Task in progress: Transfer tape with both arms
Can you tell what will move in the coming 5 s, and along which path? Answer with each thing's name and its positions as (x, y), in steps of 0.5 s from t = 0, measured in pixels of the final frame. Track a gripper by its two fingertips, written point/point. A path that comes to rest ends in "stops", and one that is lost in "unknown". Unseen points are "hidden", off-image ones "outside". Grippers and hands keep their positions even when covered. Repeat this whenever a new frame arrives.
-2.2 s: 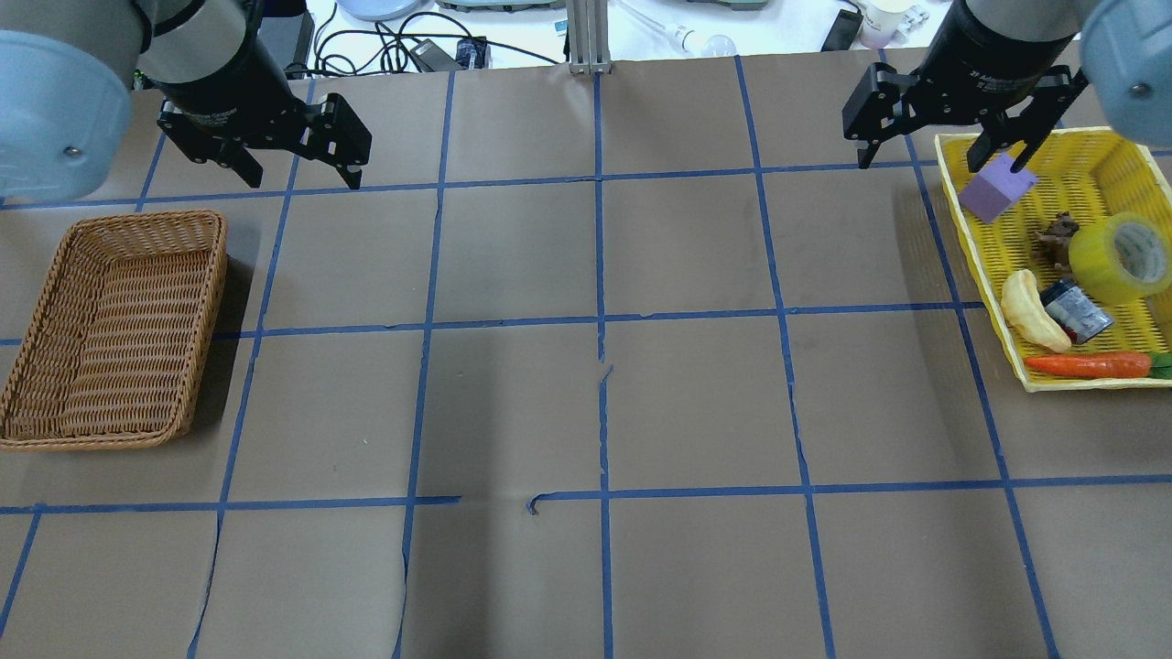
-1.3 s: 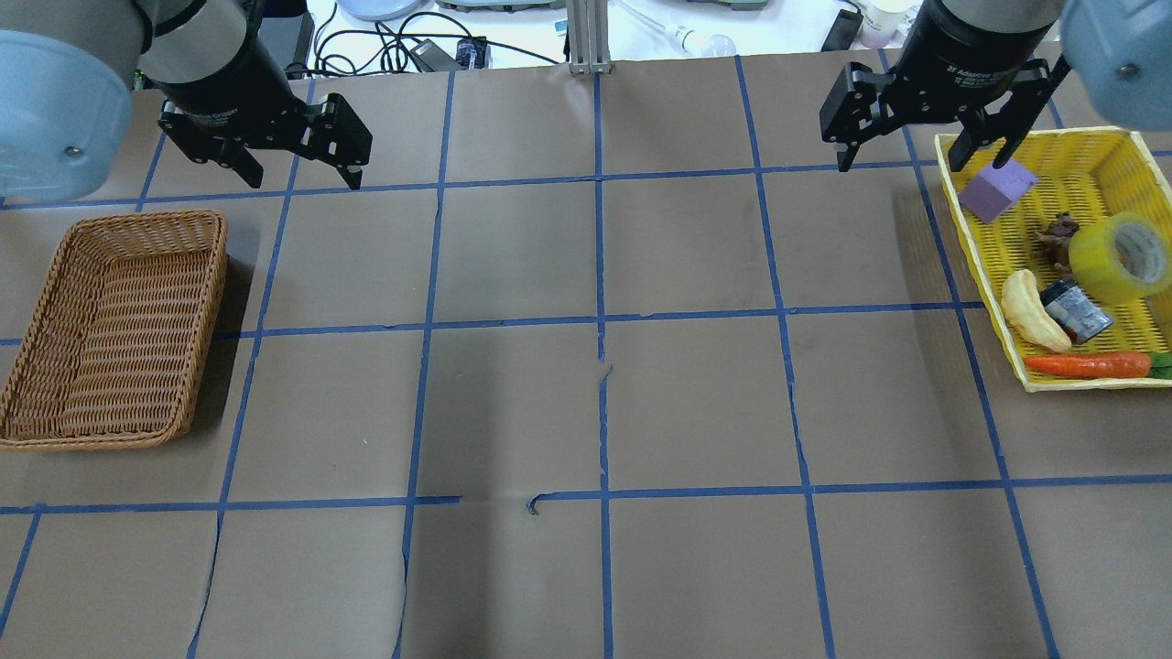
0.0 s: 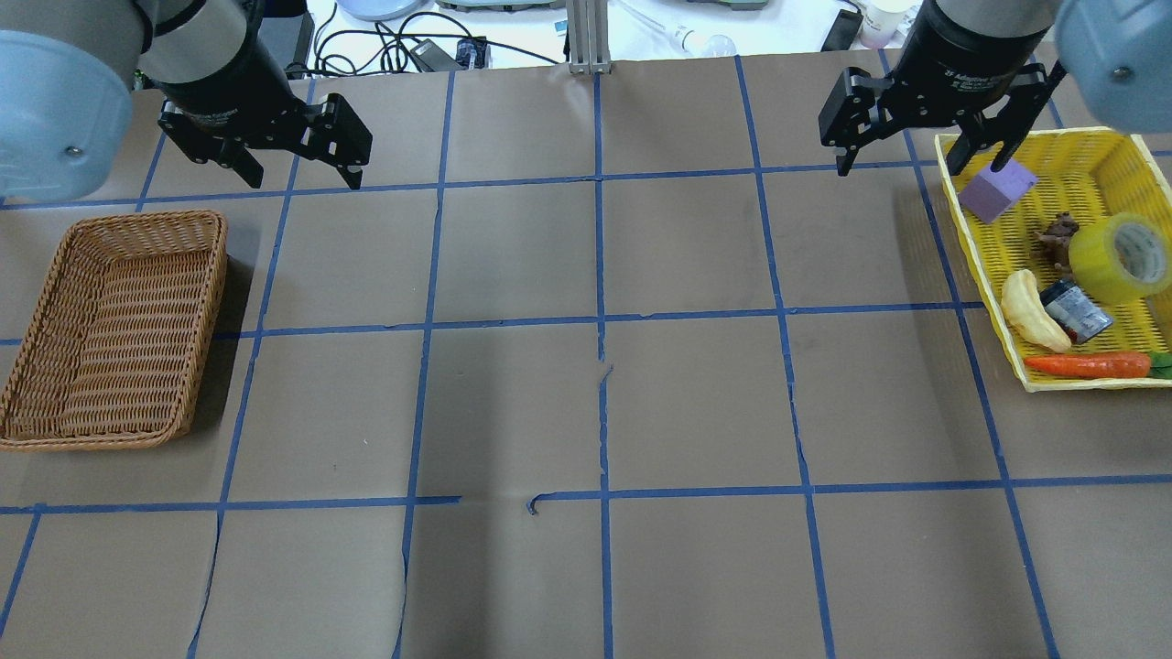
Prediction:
yellow tape roll: (1119, 258) (1119, 258) (1119, 258) (1119, 258) (1119, 258) (1119, 258) (1125, 261) (1128, 247) (1062, 208) (899, 192) (756, 217)
robot's right gripper: (845, 167)/(947, 167) (844, 168)/(945, 168) (870, 162)/(968, 165) (961, 157)/(1047, 168) (1015, 167)/(1091, 176) (1075, 229)/(1143, 242) (1092, 249)/(1132, 256) (1098, 245)/(1114, 248) (1041, 195)/(1058, 195) (849, 185)/(866, 185) (706, 195)/(721, 197)

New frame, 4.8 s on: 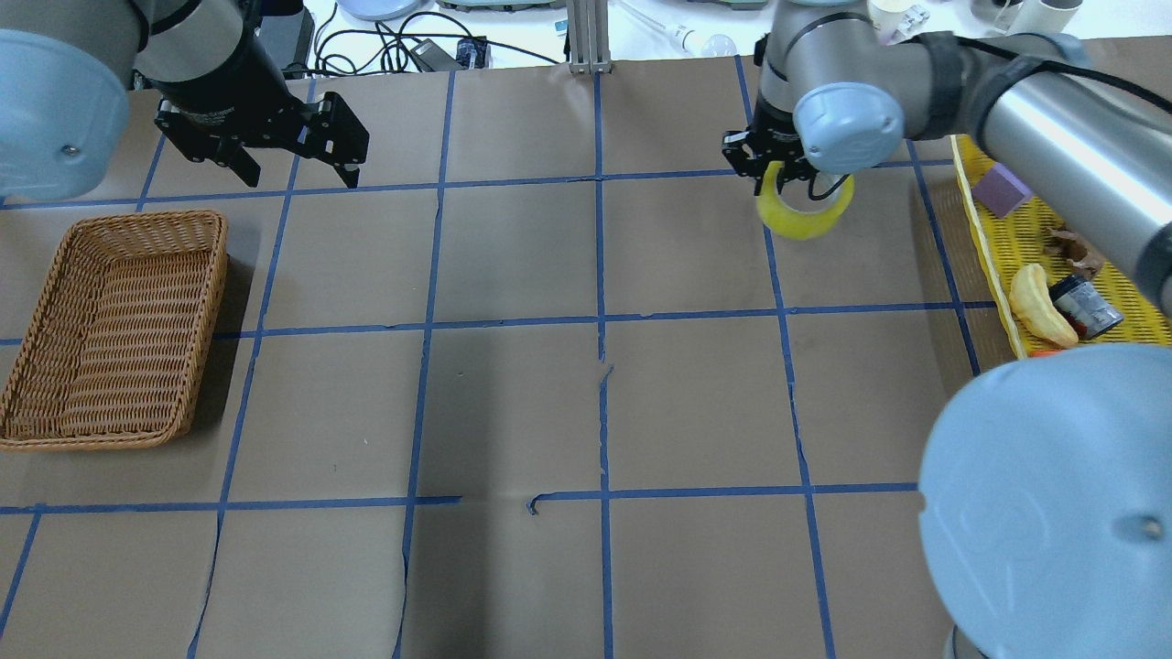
yellow tape roll: (804, 198) (699, 239) (626, 272) (618, 287) (615, 293) (615, 293) (615, 293) (615, 293) (615, 293) (618, 287) (569, 252)
robot's left gripper: (261, 179)/(352, 180) (260, 178)/(351, 179) (261, 179)/(352, 179) (262, 179)/(352, 180) (266, 175)/(356, 175) (345, 163)/(426, 160) (485, 213)/(555, 204) (527, 252)/(591, 250) (547, 277)/(608, 275) (571, 285)/(594, 285) (576, 270)/(590, 269)
robot's right gripper: (760, 189)/(776, 190) (649, 223)/(664, 226) (580, 264)/(595, 267) (574, 276)/(597, 282) (604, 188)/(673, 198) (770, 150)/(856, 153) (820, 187)/(914, 190) (827, 192)/(922, 193) stops

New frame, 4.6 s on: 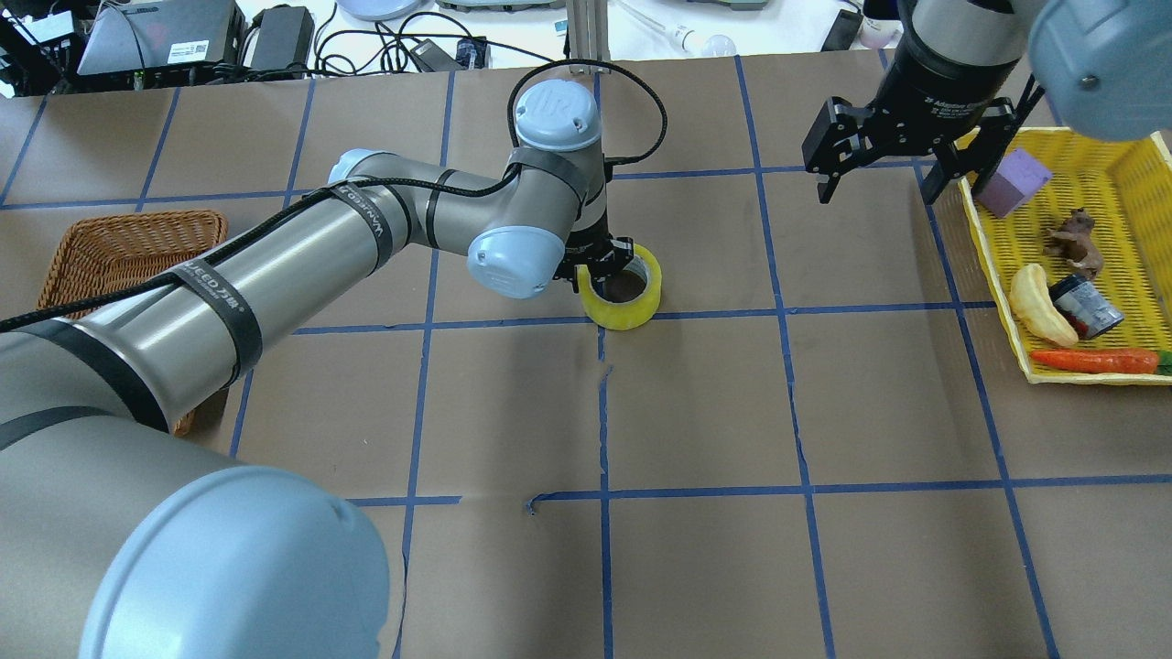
yellow tape roll: (619, 286) (552, 240) (448, 208) (267, 207) (135, 244) (118, 269) (130, 289) (139, 304) stops
robot's left gripper: (579, 284)/(593, 284) (559, 258)/(574, 256) (419, 205)/(435, 203) (220, 203)/(235, 203) (83, 237)/(97, 238) (64, 262)/(78, 264) (59, 250)/(98, 255) (30, 208)/(92, 220) (89, 133)/(174, 143) (279, 146)/(376, 146) (258, 152)/(355, 147)

